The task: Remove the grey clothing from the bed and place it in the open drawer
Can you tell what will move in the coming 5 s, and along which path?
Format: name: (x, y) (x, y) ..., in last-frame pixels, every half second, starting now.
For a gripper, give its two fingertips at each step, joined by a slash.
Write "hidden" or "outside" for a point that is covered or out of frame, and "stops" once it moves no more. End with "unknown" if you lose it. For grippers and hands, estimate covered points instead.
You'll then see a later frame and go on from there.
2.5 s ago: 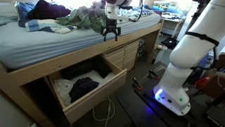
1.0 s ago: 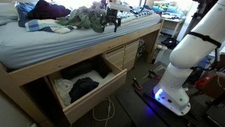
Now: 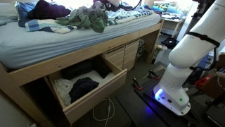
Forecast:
grey shirt: (96, 12) (96, 12) (96, 12) (96, 12) (97, 12) (100, 10) (101, 8) (97, 7) (93, 7) (93, 7) (89, 7)
gripper: (103, 11)/(93, 5) (108, 14)/(100, 8) (109, 14)/(102, 6) (106, 17)/(101, 10) (105, 14)/(103, 11) (107, 2)/(107, 2) outside outside outside outside outside

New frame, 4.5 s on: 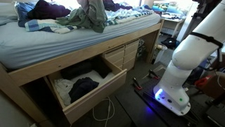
grey shirt: (92, 7) (89, 7) (78, 10) (83, 12) (85, 22) (92, 38) (98, 53) (102, 62) (101, 65) (100, 65) (100, 68)
gripper: outside outside outside outside outside (90, 18)/(88, 17) (97, 36)/(95, 35) (100, 45)/(99, 44) (100, 49)/(99, 49) (99, 49)/(98, 49) (101, 55)/(100, 54)

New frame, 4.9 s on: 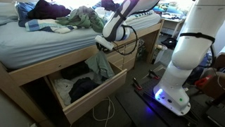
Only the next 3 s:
grey shirt: (100, 68) (102, 72) (101, 76) stops
gripper: (101, 54)/(100, 53) (105, 61)/(104, 61) (104, 69)/(103, 69) (105, 74)/(104, 74) (103, 73)/(103, 73) (103, 71)/(101, 71) (104, 66)/(98, 64)

